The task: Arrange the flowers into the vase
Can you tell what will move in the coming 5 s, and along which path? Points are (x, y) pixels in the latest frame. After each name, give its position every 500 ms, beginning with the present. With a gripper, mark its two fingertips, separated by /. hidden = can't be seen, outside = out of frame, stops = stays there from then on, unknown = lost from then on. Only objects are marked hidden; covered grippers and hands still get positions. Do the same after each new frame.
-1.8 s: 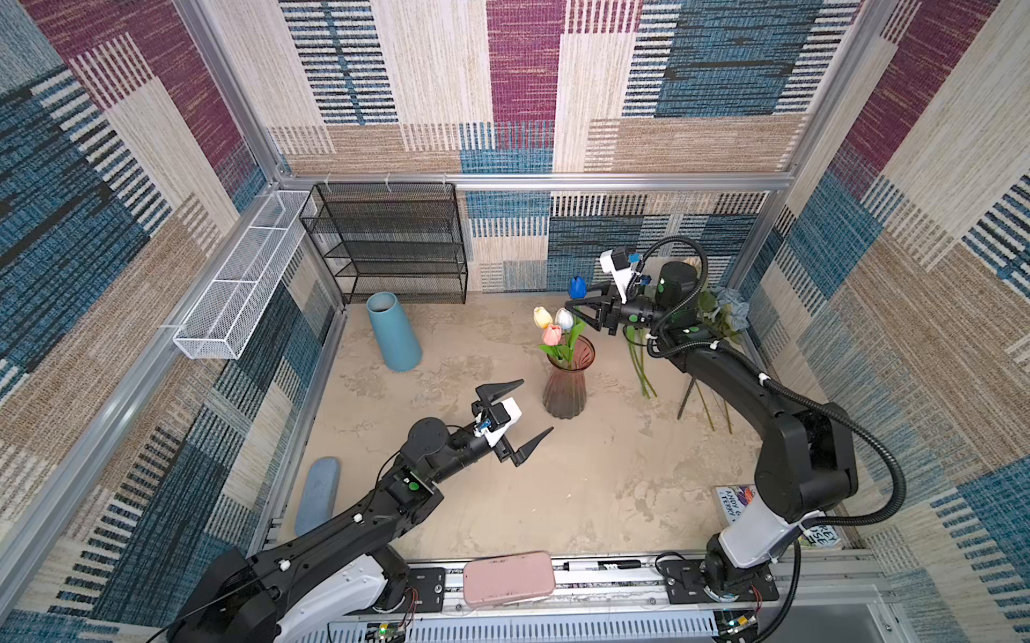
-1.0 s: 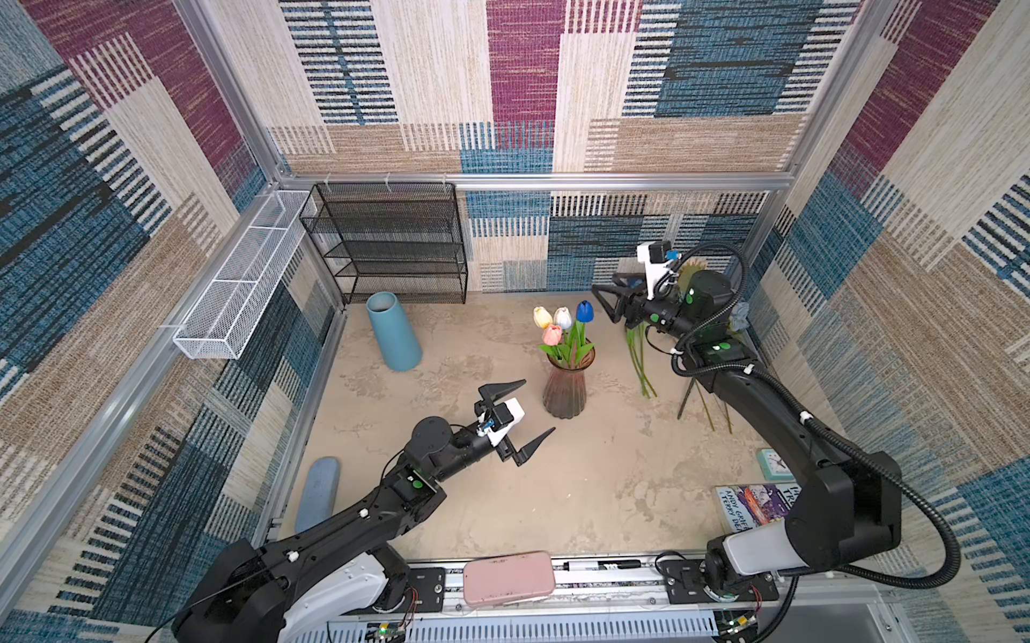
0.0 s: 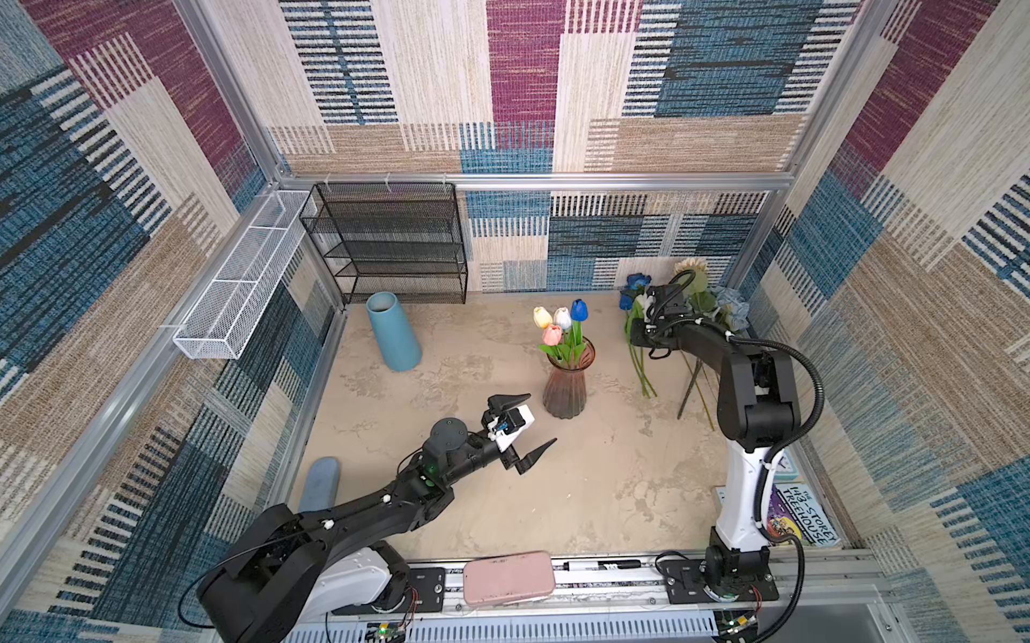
blue tulip: (637, 342) (635, 342) (635, 338) (631, 330) (632, 296) (617, 293) (608, 286) (594, 293) (584, 306) (583, 332) (584, 362)
robot's right gripper: (634, 335)/(641, 336) (629, 343)/(634, 343) (630, 338)/(632, 339) (632, 332)/(633, 333) (630, 299)/(632, 299) (609, 304)/(610, 303) (596, 294)/(597, 292) (583, 303)/(584, 301) (579, 313)/(580, 311) (572, 322)/(582, 308) (569, 307)/(594, 283)

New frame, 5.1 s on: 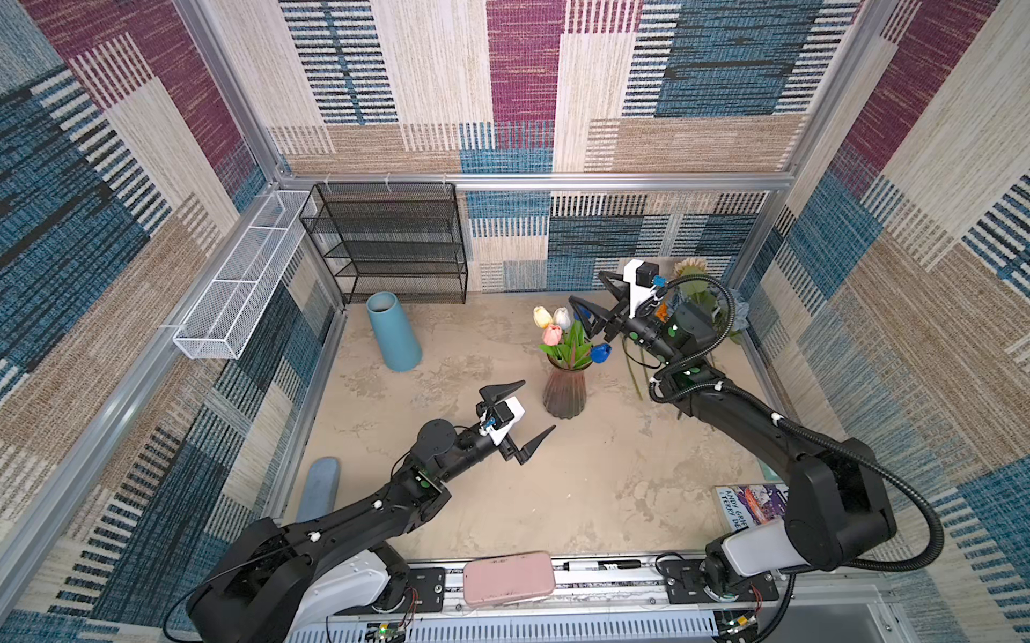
white tulip: (633, 344) (633, 344) (633, 344) (633, 344) (626, 342) (621, 337) (624, 331) (626, 345) (616, 363) stops
robot's right gripper: (571, 298)/(599, 275) (631, 274)/(646, 276) (625, 329)/(636, 330) (620, 342)/(632, 343) (617, 342)/(619, 342) (606, 319)/(607, 319) (610, 314)/(611, 314) (615, 340)/(624, 343) (628, 328)/(640, 330) (628, 351)/(642, 349) (629, 357)/(636, 355)

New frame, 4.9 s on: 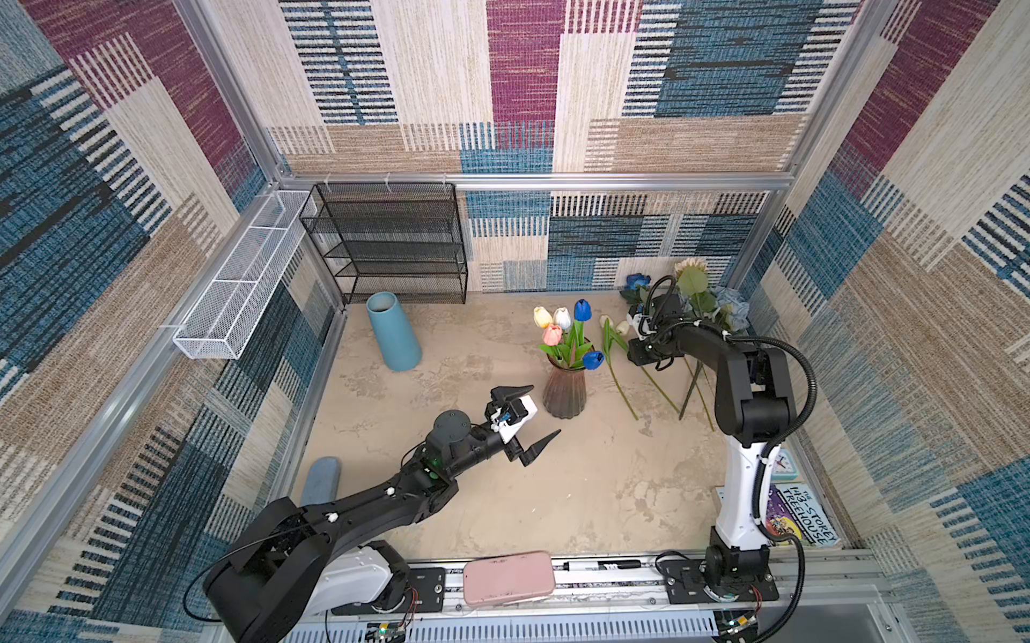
cream tulip: (636, 360) (632, 341) (629, 322) (626, 276) (613, 272) (600, 286) (589, 300) (587, 343) (587, 357) stops
robot's right gripper: (628, 357)/(638, 355) (622, 353)/(623, 352) (624, 315)/(625, 315) (622, 282)/(623, 281) (603, 280)/(603, 278) (594, 291)/(595, 290) (588, 303)/(588, 301) (582, 326)/(588, 315) (582, 323)/(601, 299) (611, 270)/(638, 255) (620, 331)/(634, 332)

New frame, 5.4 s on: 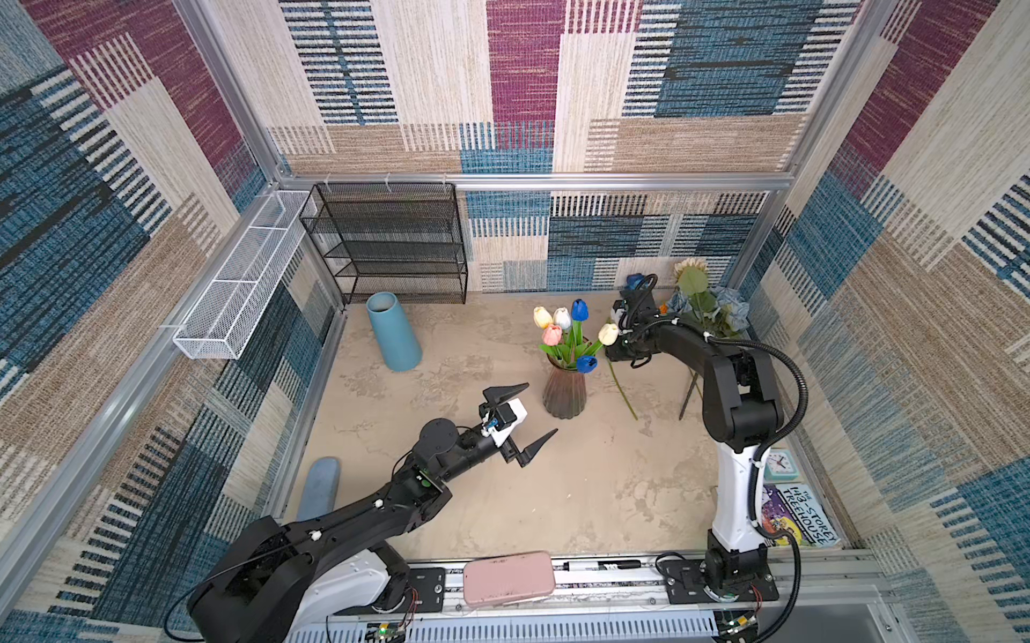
white tulip: (616, 363) (618, 363) (635, 325) (658, 251) (597, 254) (585, 276) (576, 296) (574, 312) (565, 339) stops
robot's left gripper: (528, 386)/(555, 428) (527, 385)/(554, 428) (525, 385)/(552, 429) (520, 383)/(549, 426) (516, 385)/(547, 427) (514, 386)/(545, 427) (514, 388)/(544, 429) (514, 389)/(544, 431) (516, 389)/(546, 430) (512, 371)/(543, 407) (538, 359)/(565, 392)
robot's right gripper: (607, 353)/(620, 353) (609, 355)/(611, 355) (623, 331)/(624, 331) (643, 260)/(644, 259) (586, 265)/(587, 264) (566, 287)/(566, 286) (567, 303)/(568, 302) (569, 314)/(578, 302) (588, 316)/(608, 296) (616, 319)/(652, 300) (640, 357)/(678, 347)

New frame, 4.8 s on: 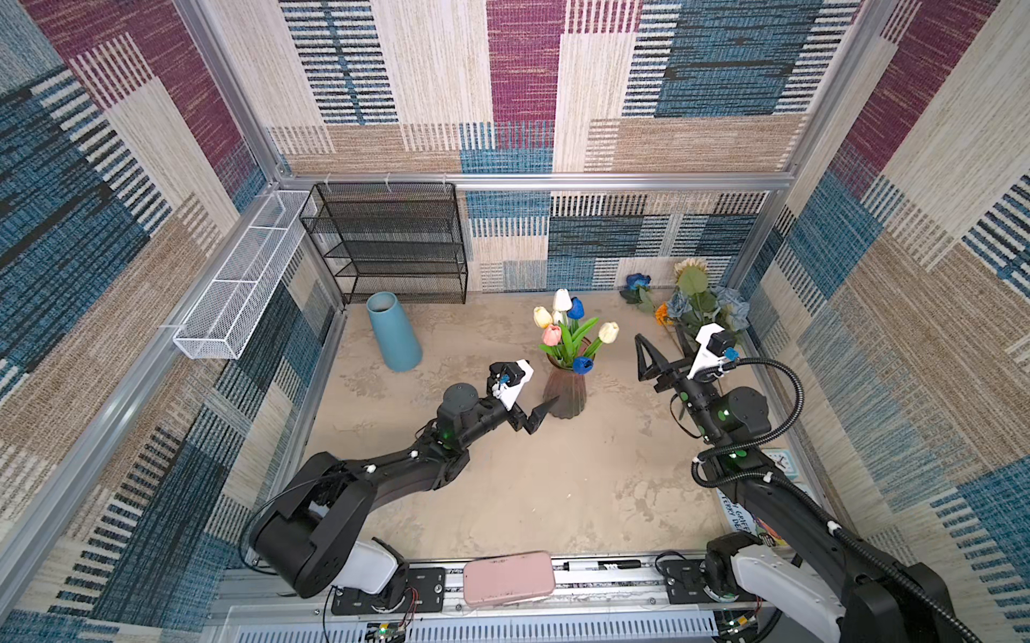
blue tulip: (571, 344) (571, 344) (572, 343) (572, 340) (560, 323) (540, 296) (521, 269) (513, 264) stops
blue tulip: (575, 375) (575, 375) (575, 375) (574, 374) (562, 353) (544, 319) (527, 285) (521, 277) stops
cream tulip: (586, 358) (586, 358) (586, 358) (585, 356) (572, 336) (552, 304) (532, 272) (525, 264) stops
white tulip: (565, 339) (565, 339) (566, 338) (567, 336) (555, 318) (535, 290) (516, 263) (507, 257) stops
brown ribbed glass vase: (566, 381) (566, 381) (566, 381) (566, 378) (554, 359) (536, 329) (519, 300) stops
robot's left gripper: (528, 364)/(557, 397) (550, 354)/(575, 385) (562, 346)/(586, 376) (570, 348)/(587, 369) (557, 333)/(573, 352) (525, 276)/(542, 290) (518, 266)/(535, 277) (509, 262)/(535, 279) (499, 271)/(526, 288) (473, 300)/(505, 319) (367, 331)/(412, 336)
robot's right gripper: (637, 336)/(675, 325) (648, 373)/(688, 359) (650, 378)/(690, 363) (649, 378)/(689, 363) (646, 375)/(686, 361) (646, 375)/(686, 360) (646, 375)/(686, 360) (646, 376)/(686, 360) (644, 377)/(685, 361) (641, 380)/(681, 361) (633, 386)/(671, 363)

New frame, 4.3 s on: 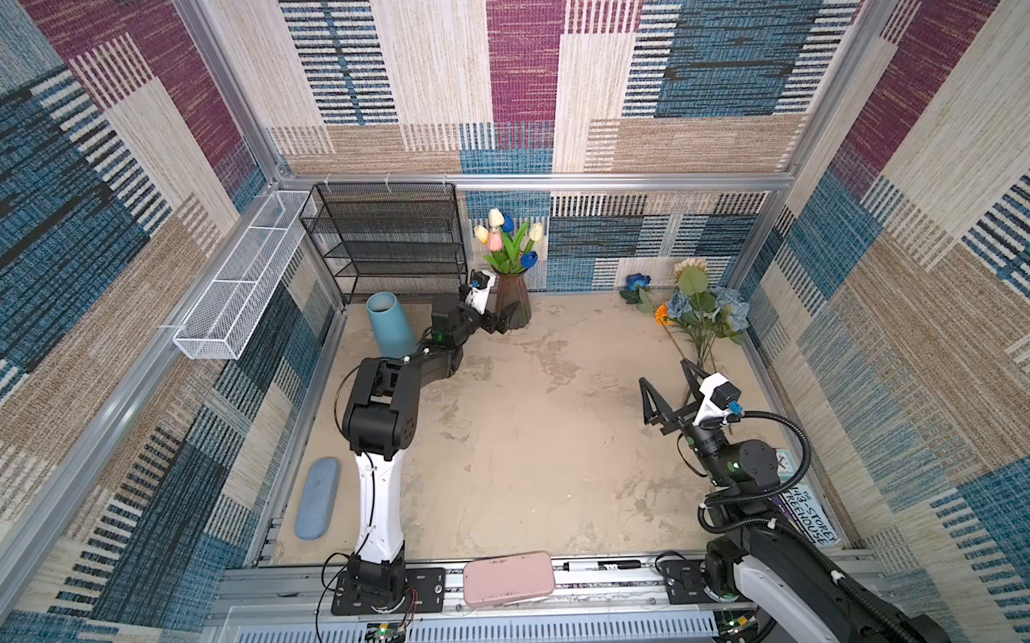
teal ceramic vase: (394, 333) (394, 333) (394, 333) (394, 333) (395, 332) (396, 331) (413, 340) (469, 362) (533, 385) (560, 397) (562, 397)
robot's left gripper: (490, 284)/(519, 302) (407, 326)/(449, 339) (349, 324)/(393, 328) (360, 313)/(400, 319) (370, 304)/(407, 310) (376, 301)/(407, 306) (392, 306)/(423, 313) (456, 326)/(484, 341) (546, 350)/(566, 379) (565, 358)/(584, 388) (563, 351)/(586, 387)
robot's right gripper: (642, 379)/(682, 361) (635, 385)/(672, 363) (633, 386)/(670, 363) (632, 384)/(669, 362) (632, 384)/(668, 361) (632, 383)/(669, 360) (636, 362)/(675, 346) (638, 339)/(677, 328) (650, 318)/(692, 314) (668, 279)/(693, 281) (682, 299)/(707, 304)

